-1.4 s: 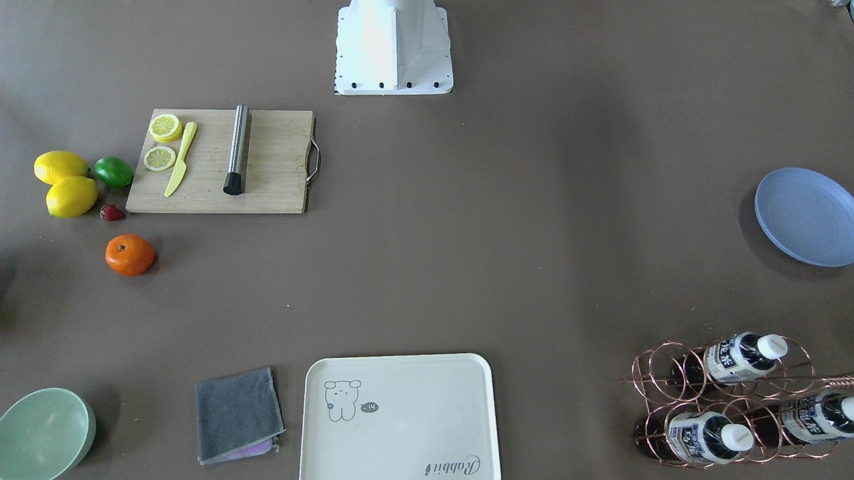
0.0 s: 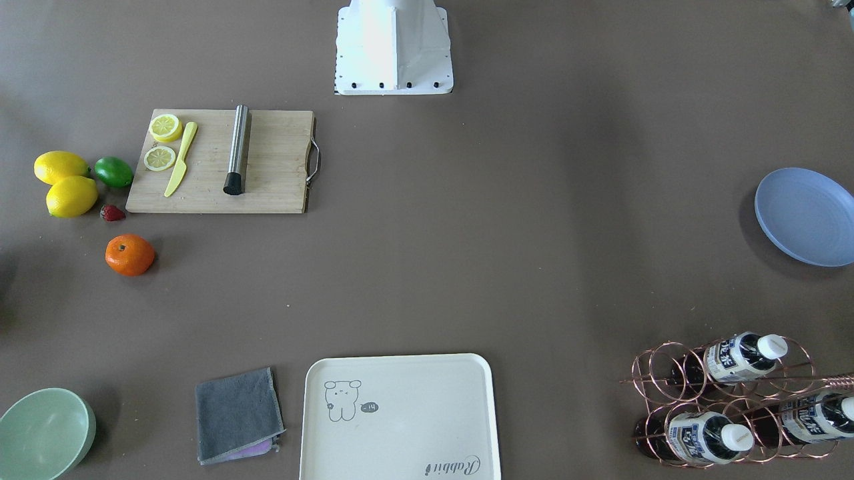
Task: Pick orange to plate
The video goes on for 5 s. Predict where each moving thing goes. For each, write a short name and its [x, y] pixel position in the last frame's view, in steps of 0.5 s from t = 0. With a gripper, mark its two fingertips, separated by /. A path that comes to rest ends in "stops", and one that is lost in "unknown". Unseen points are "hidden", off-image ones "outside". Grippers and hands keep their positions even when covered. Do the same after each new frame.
blue plate: [813, 216] [813, 216] [813, 216] [813, 216] [813, 216] [813, 216] [813, 216] [808, 216] [772, 221] [712, 229] [612, 228]
robot's left gripper: outside outside outside outside outside outside/[853, 214] outside/[841, 218] outside/[843, 222] outside/[853, 230] [783, 229]/[781, 229] [599, 211]/[597, 211]
robot's right gripper: outside outside outside outside outside outside outside outside outside outside [75, 242]/[22, 258]

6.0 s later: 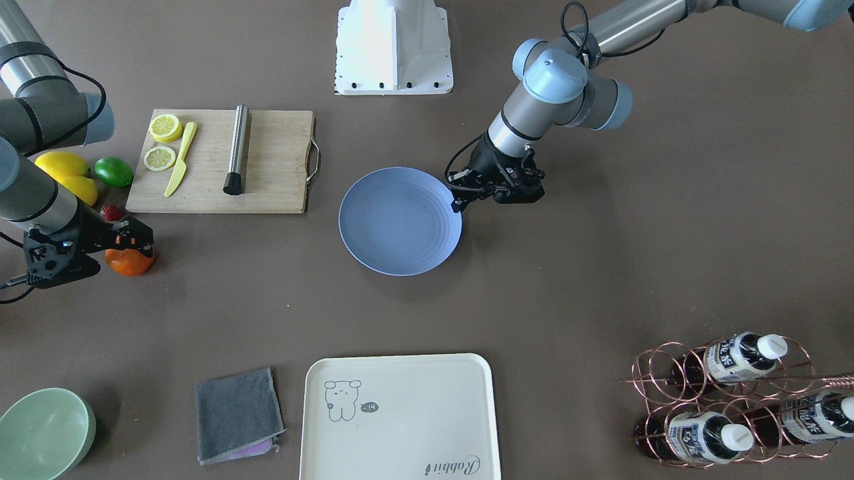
orange: [129, 255] [130, 254] [161, 248] [266, 228] [371, 208] [380, 207] [388, 206] stops
robot's left gripper: [457, 209]/[455, 209] [449, 202]/[447, 202] [472, 203]/[445, 204] [560, 214]/[521, 215] [650, 246]/[608, 244] [661, 251]/[618, 249] [660, 252]/[617, 249] [701, 257]/[654, 253] outside/[800, 221] outside outside
robot's right gripper: [150, 256]/[100, 269] [148, 252]/[101, 264] [165, 248]/[127, 259] [281, 228]/[245, 237] [388, 208]/[352, 214] [410, 209]/[374, 213] [419, 202]/[374, 207] [360, 207]/[310, 212] [158, 221]/[100, 233] outside outside

